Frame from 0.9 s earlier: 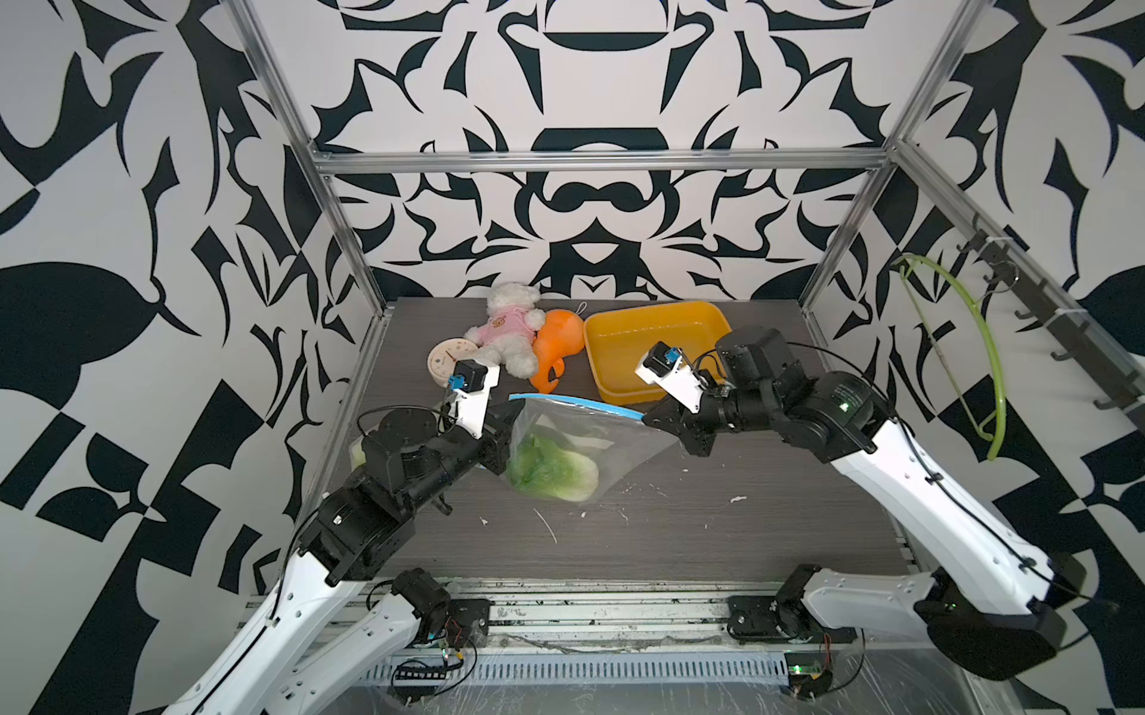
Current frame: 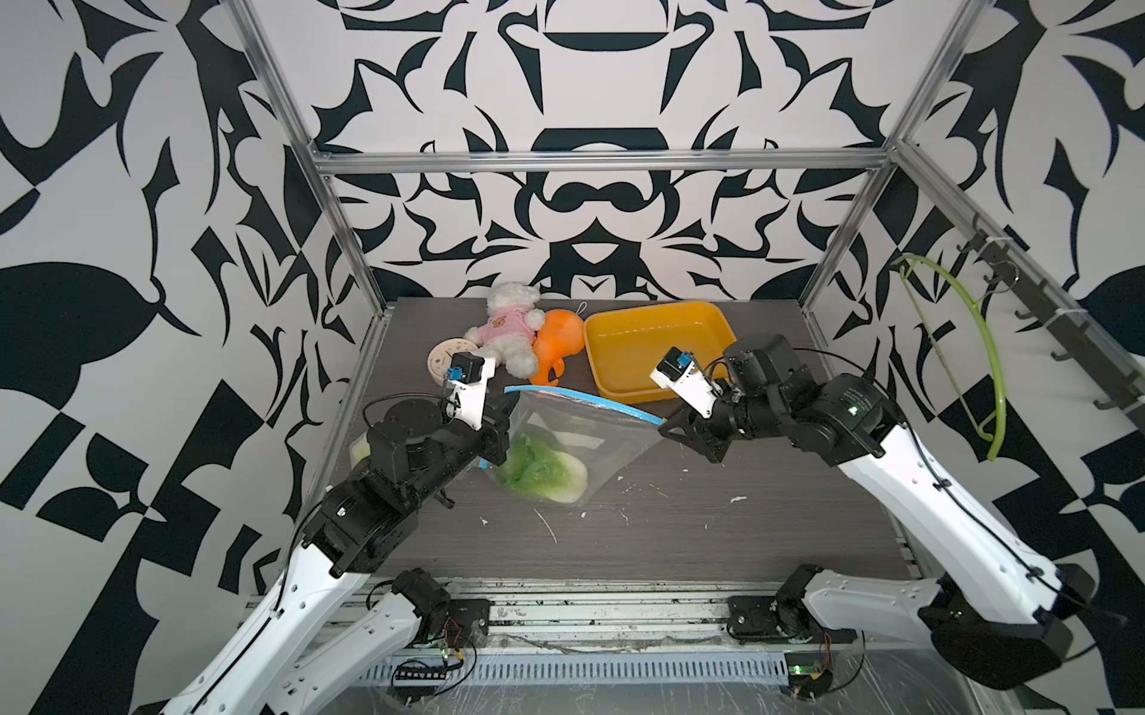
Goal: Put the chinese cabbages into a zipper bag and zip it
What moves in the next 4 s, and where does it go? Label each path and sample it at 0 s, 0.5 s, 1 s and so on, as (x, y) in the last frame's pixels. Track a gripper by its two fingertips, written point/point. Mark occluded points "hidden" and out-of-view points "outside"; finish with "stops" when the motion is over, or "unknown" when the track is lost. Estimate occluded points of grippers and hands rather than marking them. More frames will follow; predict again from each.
clear zipper bag with blue seal: (572, 443) (567, 442) (568, 438) (589, 441) (621, 448) (648, 455) (649, 460) stops
chinese cabbage: (542, 470) (538, 468) (543, 464) (558, 459) (578, 455) (596, 451) stops
zipper bag filled with several cabbages: (417, 438) (417, 438) (417, 438) (417, 438) (417, 438) (417, 438) (428, 440) (439, 440) (441, 433)
robot's left gripper: (519, 393)/(519, 393) (529, 391)/(529, 391) (530, 388)/(530, 388) (524, 349)/(524, 349) (598, 362)/(613, 363) (591, 385)/(619, 386) (425, 368)/(474, 351) (372, 427)/(415, 403) (396, 407)/(439, 393)
robot's right gripper: (658, 429)/(664, 419) (629, 426)/(642, 408) (635, 419)/(635, 418) (579, 431)/(579, 431) (669, 436)/(669, 436) (702, 476)/(716, 480) (729, 416)/(781, 427) (762, 417)/(811, 430) (726, 413)/(770, 416)

